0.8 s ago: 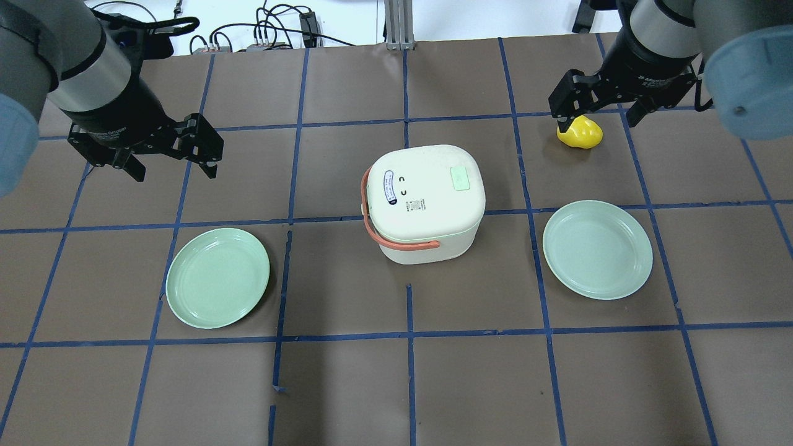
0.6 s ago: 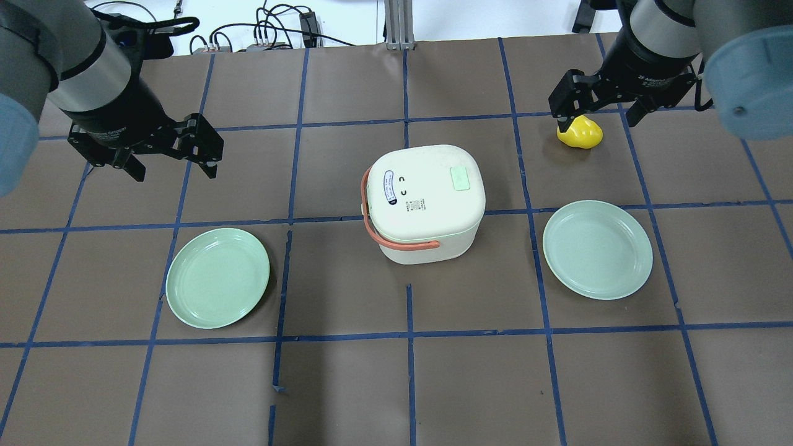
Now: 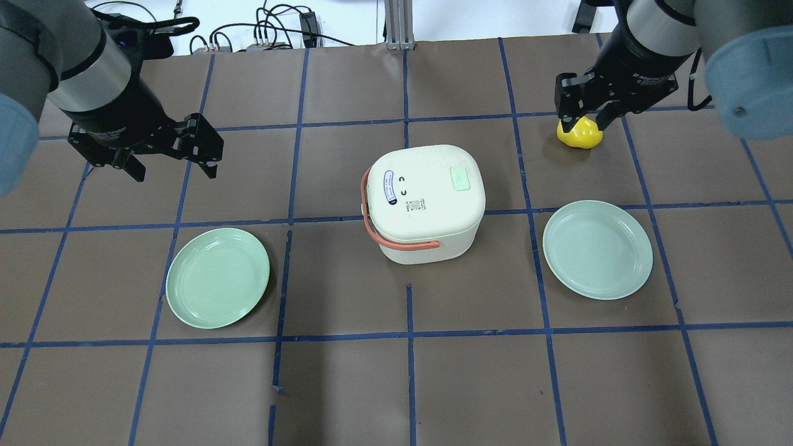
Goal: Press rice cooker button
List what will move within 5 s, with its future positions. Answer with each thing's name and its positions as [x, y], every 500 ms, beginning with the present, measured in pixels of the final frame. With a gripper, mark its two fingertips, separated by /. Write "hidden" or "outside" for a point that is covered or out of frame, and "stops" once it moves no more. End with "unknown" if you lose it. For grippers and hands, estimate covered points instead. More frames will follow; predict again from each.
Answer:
robot's right gripper: [563, 125]/[605, 123] [531, 122]/[532, 122] [492, 140]/[493, 140] [477, 157]/[477, 157] [466, 158]/[467, 158] [465, 152]/[465, 152] [457, 148]/[457, 148] [455, 150]/[455, 150] [457, 153]/[458, 153] [460, 157]/[460, 157] [462, 164]/[462, 164]

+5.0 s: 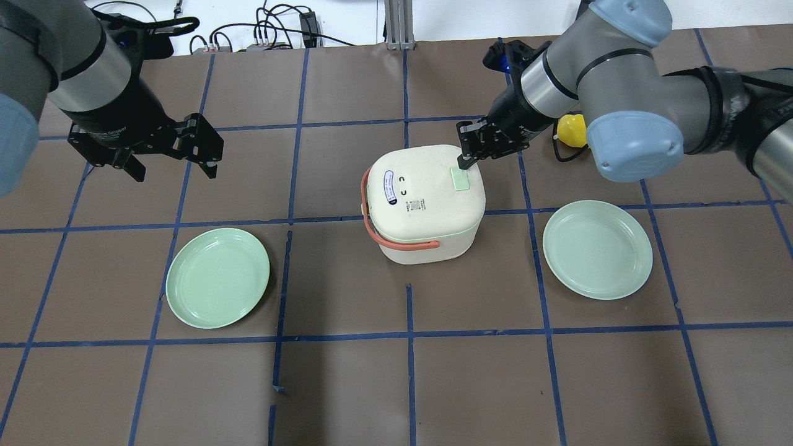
white rice cooker lid: [425, 193] [425, 193] [424, 193] [407, 184] [390, 176] [374, 167] stops
robot's right gripper: [462, 163]/[462, 163] [461, 171]/[462, 171] [461, 171]/[461, 171] [462, 168]/[463, 168] [483, 157]/[503, 157] [515, 108]/[577, 110] [546, 93]/[612, 98] [569, 114]/[637, 115] [570, 109]/[637, 111] [566, 111]/[632, 113] [572, 113]/[638, 110]

